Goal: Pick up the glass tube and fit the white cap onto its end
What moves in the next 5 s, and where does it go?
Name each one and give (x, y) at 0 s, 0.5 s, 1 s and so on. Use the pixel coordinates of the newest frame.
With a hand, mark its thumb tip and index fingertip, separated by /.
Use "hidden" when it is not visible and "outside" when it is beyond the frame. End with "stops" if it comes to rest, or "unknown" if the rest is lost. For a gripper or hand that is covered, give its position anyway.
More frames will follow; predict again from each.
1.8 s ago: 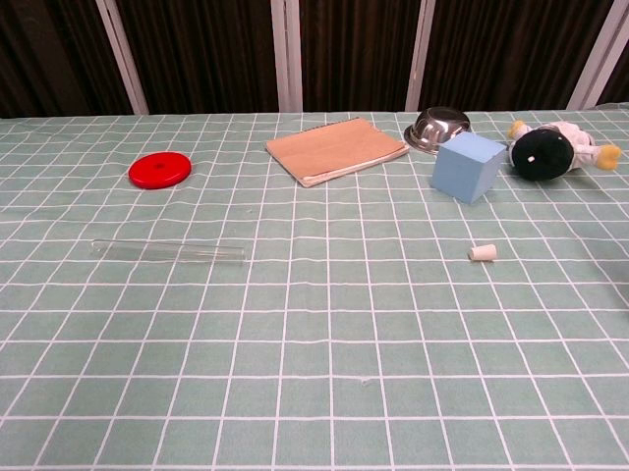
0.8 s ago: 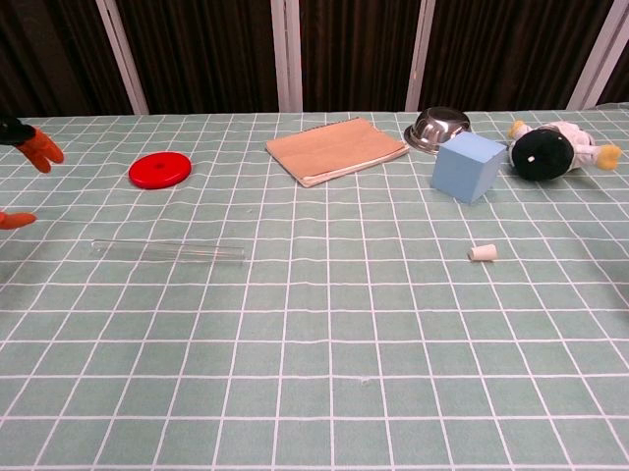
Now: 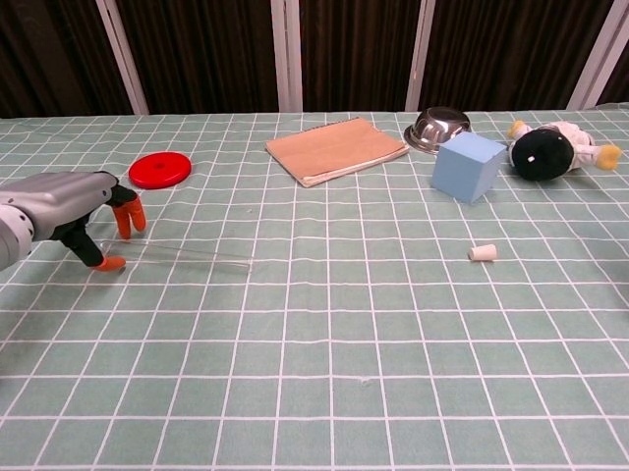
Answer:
clear glass tube: (176, 255) (176, 255) (175, 255) (176, 248) (178, 213) (180, 149) (181, 116) (177, 107) (174, 110) (172, 115) (176, 120)
small white cap: (483, 253) (483, 253) (483, 253) (483, 253) (483, 253) (483, 253) (483, 253) (483, 253) (483, 253) (482, 252) (482, 238)
left robot hand: (125, 261)/(127, 238) (149, 264)/(147, 246) (159, 264)/(155, 250) (157, 255)/(152, 245) (158, 221)/(151, 214) (159, 163)/(152, 156) (156, 132)/(149, 127) (152, 122)/(145, 118) (148, 125)/(141, 120) (147, 129)/(139, 124) (151, 134)/(143, 130)
right robot hand: outside outside outside outside outside (607, 208)/(584, 143) (526, 252)/(509, 210) (493, 262)/(482, 231) (485, 259)/(479, 236) (486, 258)/(481, 240) (487, 246)/(484, 229)

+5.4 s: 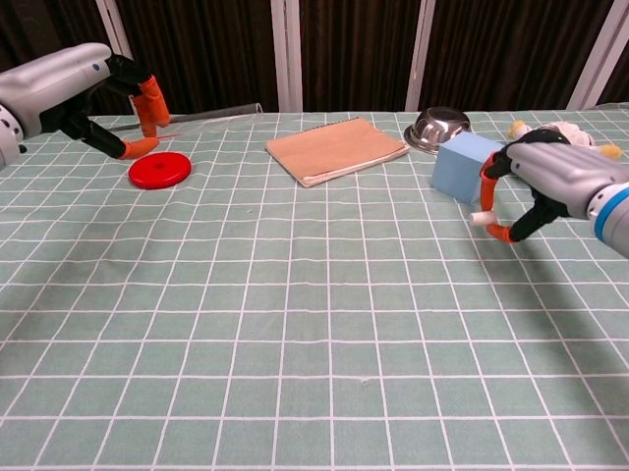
clear glass tube: (183, 126) (230, 149) (276, 151) (287, 153) (288, 155) (290, 155) (293, 156) (294, 157) (295, 157) (289, 167) (276, 189)
small white cap: (483, 218) (450, 133) (406, 100) (398, 101) (393, 103) (389, 109) (382, 113) (378, 117) (378, 117) (371, 150) (357, 201)
left robot hand: (158, 140)/(150, 136) (214, 164)/(205, 160) (262, 168)/(250, 166) (274, 171)/(261, 170) (276, 174)/(263, 174) (278, 175)/(265, 176) (280, 175)/(268, 176) (283, 176)/(270, 177) (285, 175)/(271, 176) (275, 180)/(263, 180) (258, 196)/(249, 193)
right robot hand: (487, 227)/(486, 210) (455, 142)/(453, 123) (413, 110)/(408, 90) (404, 110)/(400, 90) (400, 112)/(396, 92) (395, 118)/(392, 98) (389, 122)/(385, 102) (385, 125)/(381, 106) (387, 127)/(366, 85) (412, 129)/(378, 58) (446, 129)/(410, 37)

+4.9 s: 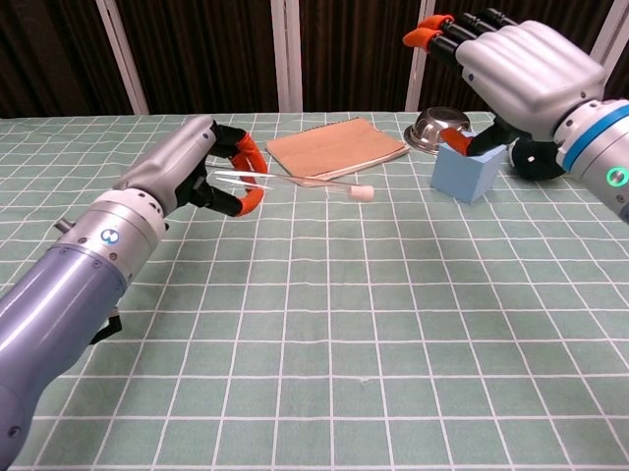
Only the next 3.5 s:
clear glass tube: (280, 183) (261, 216) (258, 233) (252, 240) (240, 247) (228, 252) (221, 245) (219, 246)
small white cap: (361, 193) (343, 230) (339, 247) (333, 250) (322, 254) (309, 257) (300, 248) (298, 250)
left robot hand: (261, 189)/(252, 186) (247, 222)/(238, 218) (246, 239)/(237, 235) (239, 246)/(230, 242) (227, 254)/(218, 249) (215, 261)/(209, 255) (201, 253)/(201, 222) (180, 221)/(180, 161)
right robot hand: (441, 132)/(404, 41) (467, 115)/(433, 22) (476, 110)/(444, 15) (476, 113)/(445, 17) (473, 111)/(443, 16) (472, 109)/(444, 11) (472, 106)/(445, 4) (509, 101)/(486, 0)

